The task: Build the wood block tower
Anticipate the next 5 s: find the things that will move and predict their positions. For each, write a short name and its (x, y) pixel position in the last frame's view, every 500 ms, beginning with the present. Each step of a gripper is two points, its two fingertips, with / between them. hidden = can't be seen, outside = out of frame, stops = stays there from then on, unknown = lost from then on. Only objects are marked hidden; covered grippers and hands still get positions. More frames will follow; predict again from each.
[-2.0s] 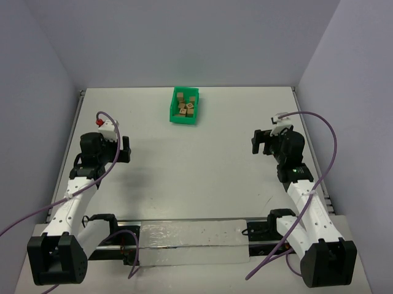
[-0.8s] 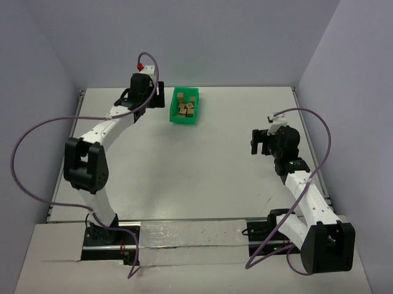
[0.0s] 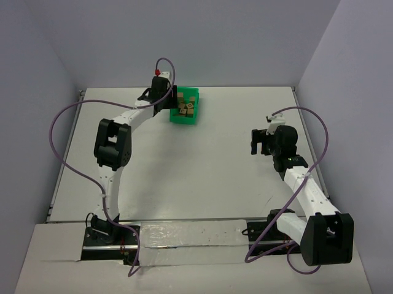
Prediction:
green plastic bin: (184, 106) (184, 106) (180, 106) (167, 120) (156, 140) (153, 142) (156, 142) (161, 137) (164, 135) (163, 134) (161, 133)
long wooden block: (180, 115) (180, 115) (178, 115) (165, 129) (154, 149) hidden hidden hidden hidden hidden hidden
wooden cube with letter: (190, 106) (190, 106) (185, 106) (172, 118) (160, 137) hidden hidden hidden (204, 133) stops
wooden cube: (190, 112) (190, 112) (185, 112) (172, 125) (158, 144) hidden hidden hidden (212, 154) stops
wooden cube: (192, 100) (192, 100) (185, 100) (174, 110) hidden hidden hidden hidden hidden hidden (203, 148)
wooden cube: (183, 111) (183, 111) (178, 112) (167, 122) hidden hidden hidden hidden hidden hidden hidden
wooden cube: (182, 106) (182, 106) (177, 106) (166, 115) hidden hidden hidden hidden hidden hidden hidden
wooden cube: (181, 100) (181, 100) (176, 101) (166, 110) hidden hidden hidden hidden hidden hidden hidden
wooden cube: (180, 96) (180, 96) (175, 96) (166, 105) hidden hidden hidden hidden (179, 135) stops
robot's left gripper: (164, 104)/(176, 104) (168, 106)/(175, 106) (170, 106)/(171, 106) (153, 116)/(154, 117) (140, 135)/(142, 135) (143, 139)/(144, 140) (153, 135)/(153, 136) (163, 131)/(162, 132) stops

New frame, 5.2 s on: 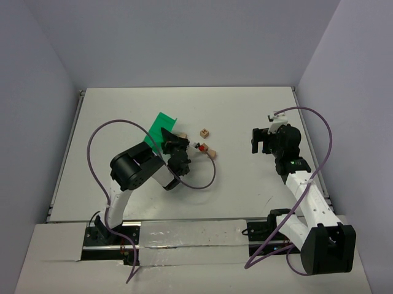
green plastic bin: (160, 133) (149, 125) (133, 110) (157, 89) (176, 90) (181, 89) (182, 91) (182, 94) stops
robot's left gripper: (163, 128)/(162, 130) (152, 125)/(152, 126) (132, 106)/(132, 107) (141, 81)/(142, 81) (163, 90)/(165, 90) (169, 92)/(171, 92) (170, 90)/(171, 90) (170, 91)/(172, 91) (166, 90)/(176, 90) (159, 66)/(175, 69) (161, 112)/(173, 114)

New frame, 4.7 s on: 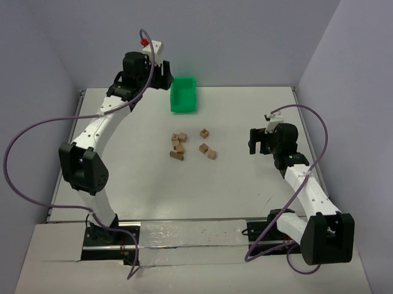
long wooden block: (177, 156) (177, 156) (177, 156) (177, 156) (177, 156) (177, 156) (176, 158) (173, 166) (172, 168) stops
wooden cube: (180, 149) (180, 149) (180, 149) (180, 149) (180, 149) (180, 150) (181, 153) (185, 165) (186, 168) stops
wooden cube: (176, 145) (176, 145) (176, 145) (176, 145) (176, 145) (176, 145) (176, 149) (177, 161) (178, 165) stops
wooden cube: (175, 137) (175, 137) (175, 137) (175, 137) (175, 138) (175, 139) (174, 144) (174, 154) (175, 152) stops
wooden cube: (182, 137) (182, 137) (182, 137) (182, 137) (182, 138) (182, 139) (181, 144) (181, 155) (182, 152) stops
robot's left gripper: (160, 75)/(173, 79) (171, 130)/(182, 134) (174, 128)/(185, 131) (171, 133)/(186, 135) (170, 136)/(186, 137) (172, 138)/(185, 139) (169, 142)/(182, 144) (171, 159)/(183, 162) (174, 153)/(187, 156) (172, 150)/(185, 150) (172, 149)/(186, 150)

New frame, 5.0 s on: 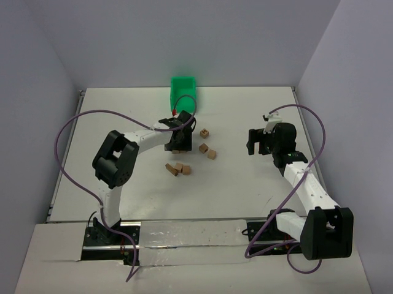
robot's left gripper: (172, 150)/(186, 150) (170, 149)/(188, 151) (173, 114)/(188, 128) (172, 143)/(173, 159) (176, 139)/(176, 153) (178, 139)/(178, 151) (179, 141)/(178, 153) (180, 143)/(179, 154) (180, 142)/(180, 152) (180, 142)/(180, 152) (180, 133)/(180, 150)

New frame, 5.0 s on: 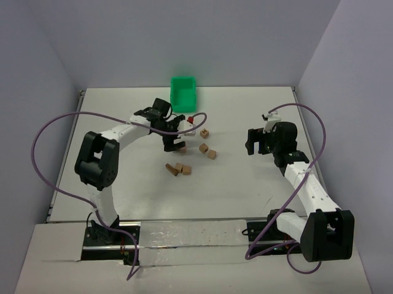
long wooden block: (171, 170) (171, 170) hidden (171, 170) (171, 170) (171, 170) hidden (163, 184) (155, 175) (156, 168) (155, 164)
robot's left gripper: (180, 133)/(180, 150) (184, 136)/(184, 154) (176, 166)/(174, 178) (169, 157)/(168, 168) (171, 161)/(169, 170) (171, 166)/(169, 172) (171, 185)/(171, 186) (166, 187)/(165, 188) (155, 173)/(156, 175) (156, 165)/(156, 168) (152, 153)/(155, 161)

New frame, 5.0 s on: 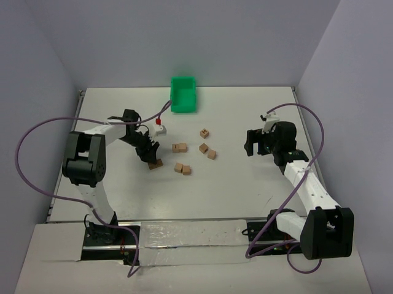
long wooden block: (155, 164) (155, 164) (155, 164) (155, 164) (162, 154) (173, 143) (178, 144) stops
robot's left gripper: (153, 155)/(156, 163) (146, 145)/(151, 157) (154, 155)/(157, 167) (156, 160)/(158, 166) (160, 154)/(162, 159) (174, 139)/(175, 145) (179, 141)/(180, 146) (180, 143)/(180, 147) stops

